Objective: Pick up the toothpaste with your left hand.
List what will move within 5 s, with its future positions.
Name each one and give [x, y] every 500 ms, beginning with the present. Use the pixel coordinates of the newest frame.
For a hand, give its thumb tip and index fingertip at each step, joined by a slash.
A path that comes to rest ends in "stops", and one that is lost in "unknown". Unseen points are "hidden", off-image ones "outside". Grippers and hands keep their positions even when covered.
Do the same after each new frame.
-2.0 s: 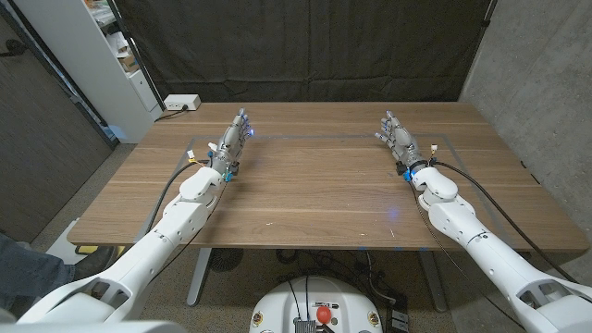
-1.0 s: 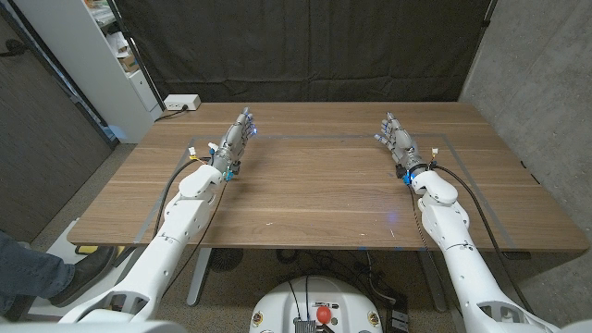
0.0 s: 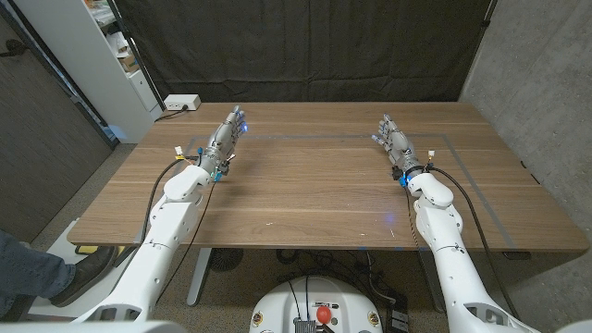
left robot hand: [237, 106]/[242, 113] [232, 105]/[237, 111] [226, 104]/[231, 109] [221, 103]/[226, 108] [219, 102]/[224, 107] [216, 101]/[221, 105] [211, 100]/[216, 104] [204, 100]/[209, 103] [203, 99]/[203, 101] [200, 98]/[198, 99] [198, 100]/[195, 98]

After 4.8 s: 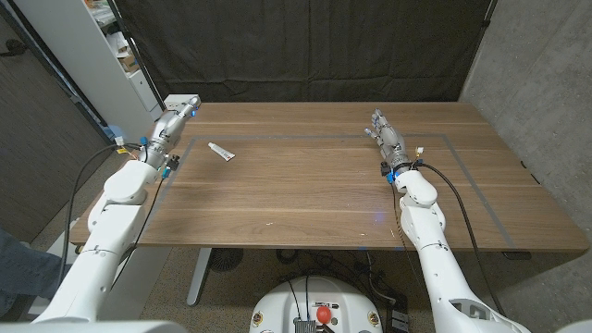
left robot hand: [198, 99]/[196, 98] [198, 102]/[194, 97] [198, 103]/[192, 97] [198, 105]/[190, 97] [199, 107]/[190, 96] [200, 109]/[190, 96] [201, 111]/[190, 97] [202, 115]/[189, 98] [202, 119]/[190, 100] [202, 123]/[191, 101] [201, 127]/[193, 103]
right robot hand: [377, 110]/[374, 116] [375, 112]/[371, 117] [373, 111]/[370, 116] [372, 110]/[368, 116] [368, 109]/[366, 116] stops

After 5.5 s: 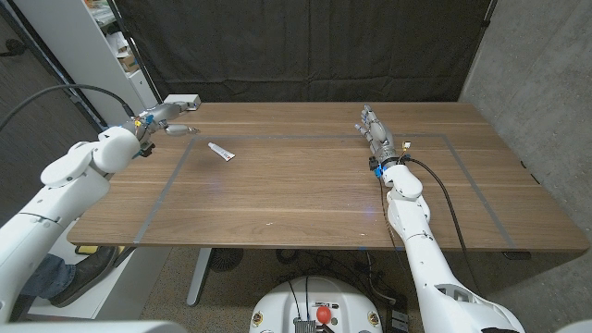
left robot hand: [200, 131]/[194, 105] [198, 134]/[198, 108] [197, 137]/[203, 112] [199, 141]/[207, 116] [200, 145]/[212, 120] [201, 148]/[215, 124] [200, 149]/[216, 127] [203, 150]/[221, 130] [205, 154]/[224, 135] [208, 155]/[227, 140] [210, 157]/[229, 144]
right robot hand: [366, 105]/[363, 113] [367, 104]/[363, 111] [369, 103]/[364, 110] [372, 103]/[367, 109] [376, 103]/[371, 110] [378, 104]/[373, 111] [378, 106]/[373, 114] stops

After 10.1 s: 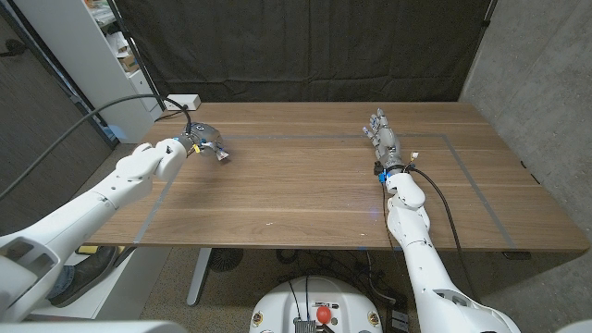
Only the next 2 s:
white toothpaste tube: [216, 150] [216, 144] [216, 138] [217, 133] [217, 127]
left robot hand: [216, 154]/[223, 148] [216, 147]/[222, 142] [216, 141]/[222, 136] [216, 136]/[223, 131] [216, 130]/[223, 125]

